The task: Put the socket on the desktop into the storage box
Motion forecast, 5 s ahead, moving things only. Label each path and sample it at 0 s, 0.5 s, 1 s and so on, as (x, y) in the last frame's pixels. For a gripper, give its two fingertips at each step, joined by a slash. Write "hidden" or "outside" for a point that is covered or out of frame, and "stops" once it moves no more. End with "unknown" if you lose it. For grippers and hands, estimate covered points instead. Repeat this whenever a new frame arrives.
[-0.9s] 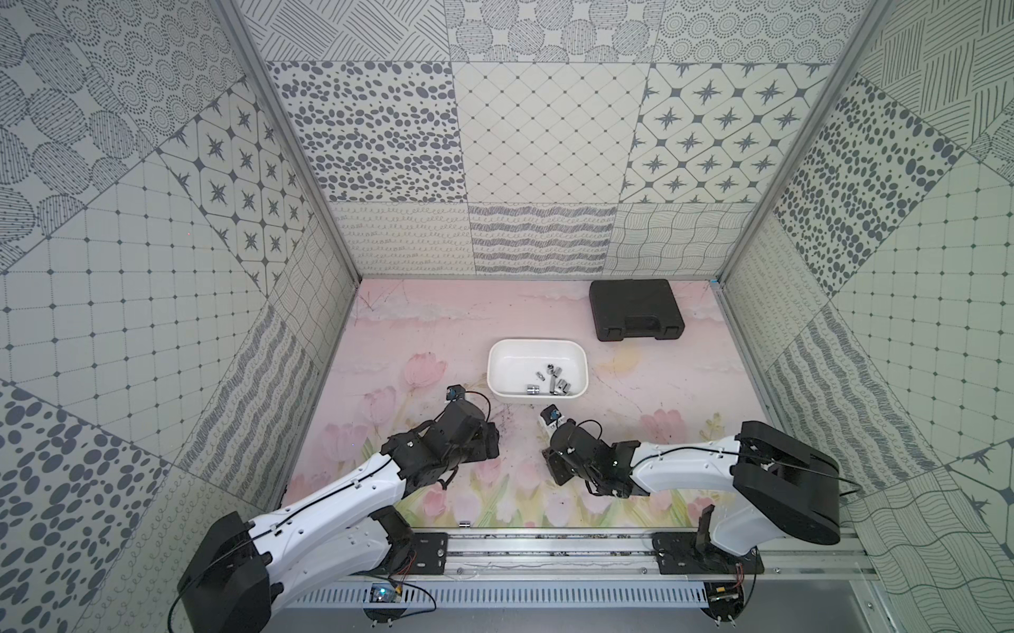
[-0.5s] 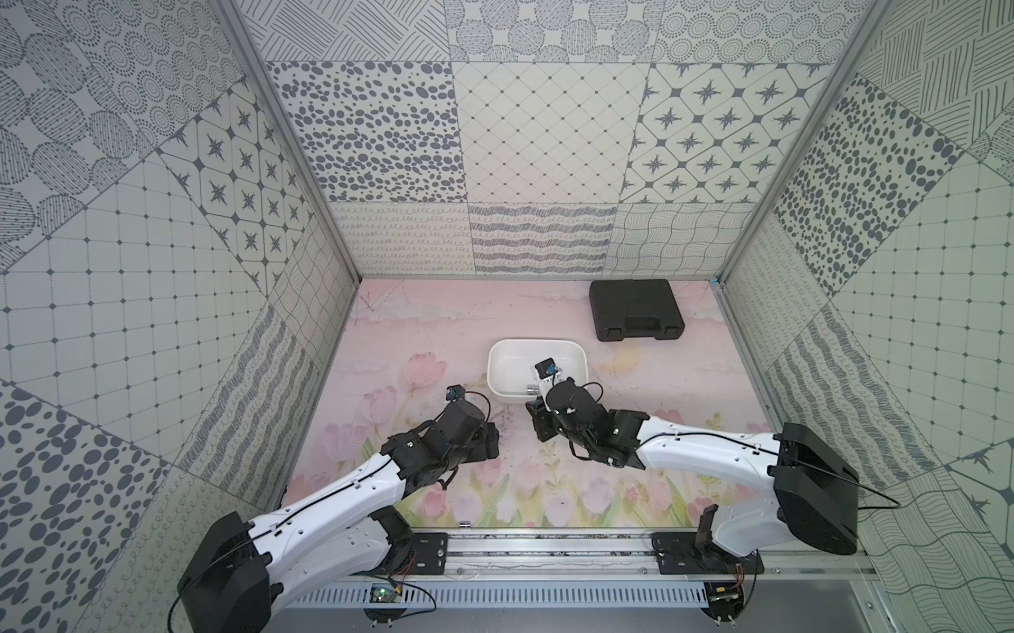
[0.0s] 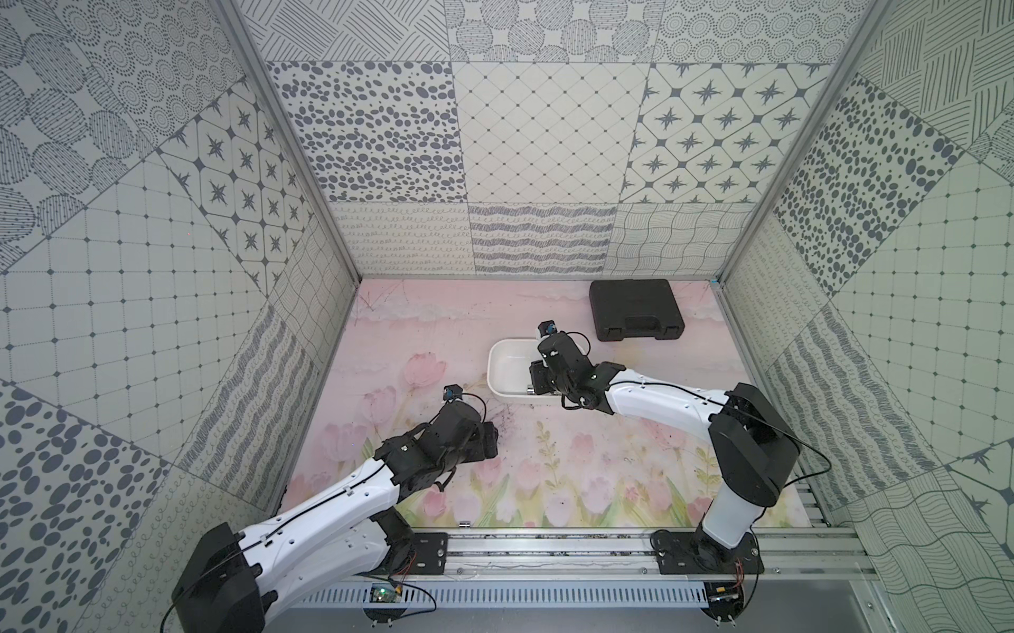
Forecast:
small silver metal socket: hidden hidden hidden hidden hidden hidden hidden hidden hidden (547, 373) (526, 370)
left gripper: (494, 448)/(493, 430) (491, 448)/(491, 429) (479, 444)/(478, 426) (474, 443)/(470, 426) (474, 444)/(469, 427) (473, 445)/(467, 427) (472, 445)/(467, 427) (472, 445)/(467, 427) (474, 445)/(469, 427) (477, 445)/(472, 426) (477, 404)/(440, 408)
right gripper: (531, 381)/(532, 372) (521, 416)/(535, 407) (490, 512)/(500, 503) (465, 529)/(479, 516) (458, 534)/(472, 519) (460, 530)/(466, 524) (475, 516)/(481, 511) (509, 483)/(515, 478) (558, 377)/(564, 374) (547, 378)/(548, 369) (594, 358)/(624, 360)

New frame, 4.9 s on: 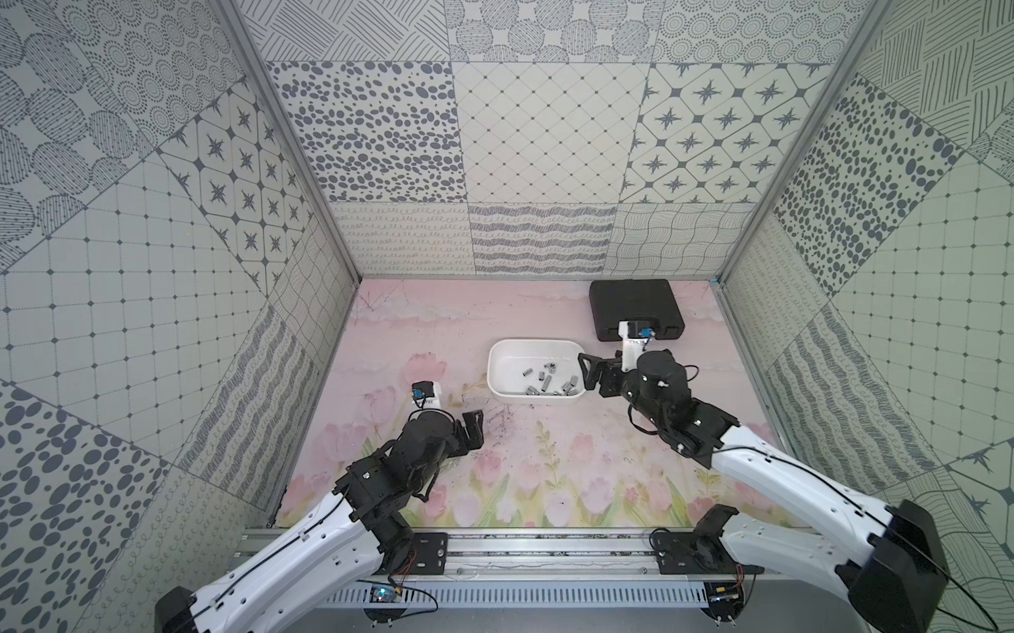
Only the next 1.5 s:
left gripper: (480, 413)/(444, 416) (463, 366)/(425, 373) (442, 381)/(390, 386) (442, 373)/(393, 381)
right gripper: (578, 356)/(605, 358) (657, 366)/(702, 370) stops

